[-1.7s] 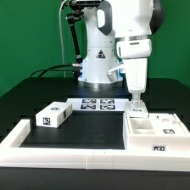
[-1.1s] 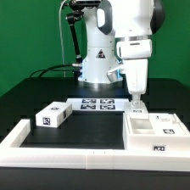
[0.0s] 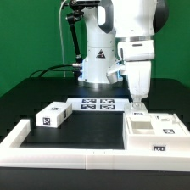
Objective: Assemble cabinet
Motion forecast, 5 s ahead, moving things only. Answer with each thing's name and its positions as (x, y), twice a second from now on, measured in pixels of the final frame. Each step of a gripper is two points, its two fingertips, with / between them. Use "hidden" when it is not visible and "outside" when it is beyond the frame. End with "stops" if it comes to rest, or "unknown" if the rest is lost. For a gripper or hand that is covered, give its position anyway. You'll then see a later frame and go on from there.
white cabinet door: (137, 112) (137, 113) (140, 118) (142, 123) stops
gripper: (137, 108)/(136, 107) (137, 109)/(137, 108) (138, 113)/(138, 113) (142, 121)/(141, 120) (142, 122)/(141, 121) (142, 117)/(141, 115) (138, 103)/(135, 98) (133, 103)/(136, 99) (129, 106)/(149, 100) (127, 106)/(156, 100) (129, 107)/(162, 103)

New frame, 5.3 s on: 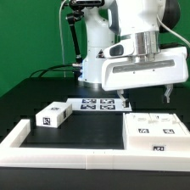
white cabinet door: (142, 124) (142, 124) (142, 124) (142, 124) (140, 121) (139, 116) (141, 114) (142, 114) (142, 113) stops
white cabinet body: (156, 133) (156, 133) (156, 133) (155, 132) (153, 129) (152, 123) (153, 119) (154, 118) (155, 116) stops
gripper: (129, 107)/(162, 104) (129, 121)/(162, 117) (128, 132)/(161, 128) (138, 132)/(155, 129) (144, 130)/(146, 130) (143, 113)/(143, 112) (148, 95)/(148, 95) (149, 93)/(149, 93) (151, 87)/(151, 87) (151, 88)/(151, 88) (152, 85)/(152, 85)

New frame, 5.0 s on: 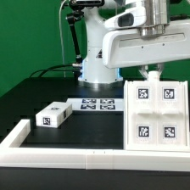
white cabinet door: (143, 113) (145, 117) (146, 122) (147, 129) stops
white cabinet body: (156, 116) (157, 119) (159, 121) (160, 124) stops
gripper: (152, 85)/(152, 85) (154, 85)/(154, 85) (151, 83)/(151, 83) (156, 83)/(157, 83) (133, 93)/(153, 90) (91, 95)/(121, 93) (89, 95)/(120, 94) (61, 93)/(90, 94) (62, 94)/(91, 94) (40, 98)/(69, 99) (40, 105)/(68, 107)

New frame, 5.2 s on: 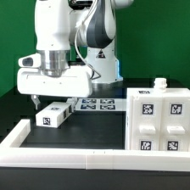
white cabinet top block: (54, 114) (55, 114) (69, 109) (98, 91) (120, 72) (129, 65) (135, 64) (142, 62) (156, 67) (163, 71) (163, 77)
gripper: (40, 109)/(68, 111) (45, 114)/(70, 116) (54, 114)/(73, 116) (84, 95)/(106, 95) (113, 70)/(137, 69) (115, 67)/(140, 66) (123, 62)/(149, 60) (124, 63)/(150, 61) (144, 70)/(172, 67) (144, 74)/(172, 71) (144, 79)/(172, 77)

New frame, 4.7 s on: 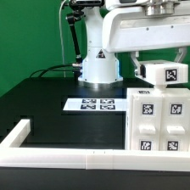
white cabinet top block: (163, 72) (164, 80) (162, 80) (160, 81) (158, 81) (159, 81) (160, 81) (160, 80) (160, 81) stops
gripper: (144, 75)/(172, 72) (145, 83)/(172, 80) (145, 83)/(172, 81) (144, 83)/(172, 81) (147, 83)/(176, 81) (150, 82)/(174, 82) (154, 82)/(169, 82) (161, 82)/(163, 84) (165, 81)/(160, 85) (169, 73)/(164, 75) (172, 67)/(167, 67)

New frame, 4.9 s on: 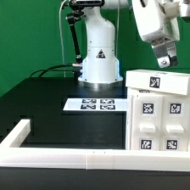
gripper: (173, 66)/(166, 66) (161, 68)/(184, 64) (158, 69)/outside (151, 72)/outside (153, 76)/(188, 67) (147, 81)/(178, 71) (144, 85)/(172, 77) (145, 84)/(172, 79) (147, 84)/(178, 81) (149, 84)/(177, 81) (157, 81)/(176, 79)

